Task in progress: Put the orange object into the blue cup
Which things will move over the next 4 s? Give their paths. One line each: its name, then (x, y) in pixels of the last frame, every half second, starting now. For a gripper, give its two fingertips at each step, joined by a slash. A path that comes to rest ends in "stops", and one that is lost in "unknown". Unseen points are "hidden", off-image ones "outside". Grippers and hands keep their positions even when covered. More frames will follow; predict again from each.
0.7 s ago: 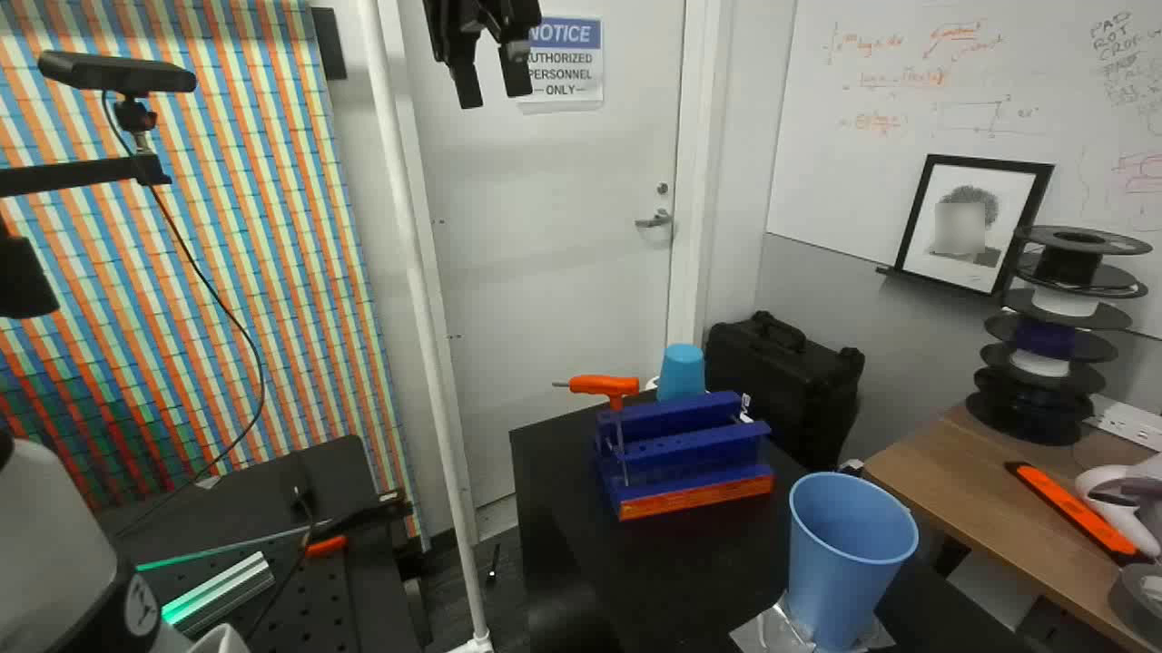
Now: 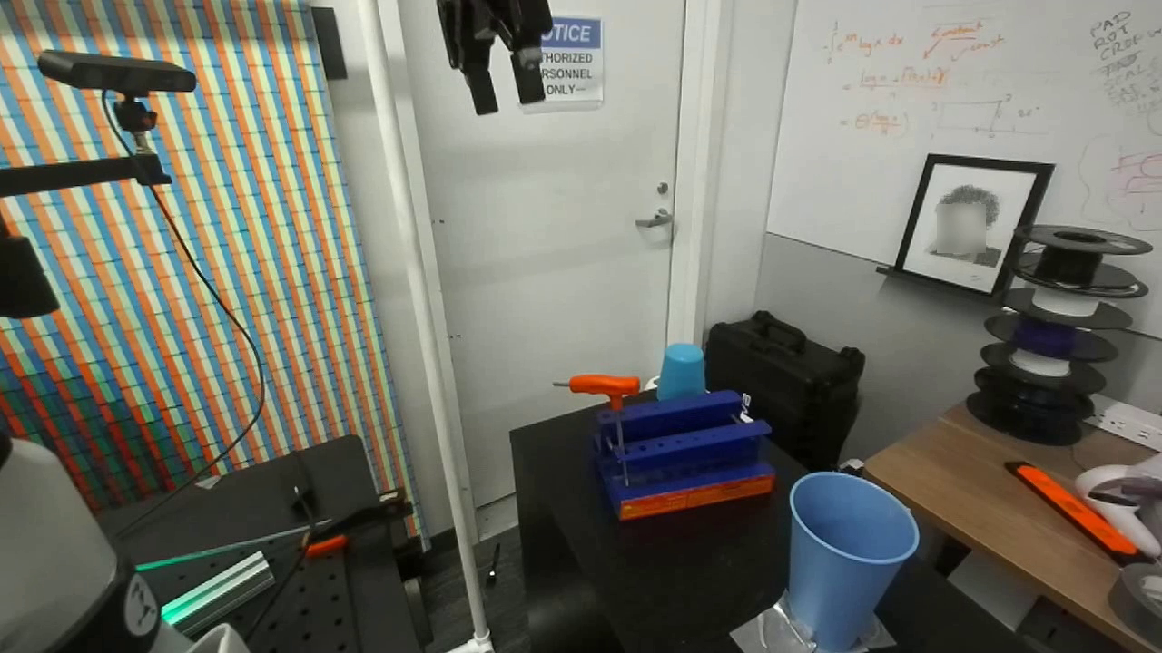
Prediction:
orange T-handle hex key: (608, 395) (608, 395) (608, 395) (608, 393) (611, 358) (613, 323) (689, 337) (770, 355) (852, 372)
black robot gripper: (487, 114)/(532, 102) (534, 219)/(560, 205) (581, 325)/(588, 308) (625, 420)/(614, 402) (625, 376)/(614, 358) (625, 333)/(614, 315) (704, 346)/(689, 327) (789, 364)/(769, 343) (873, 381)/(850, 359)

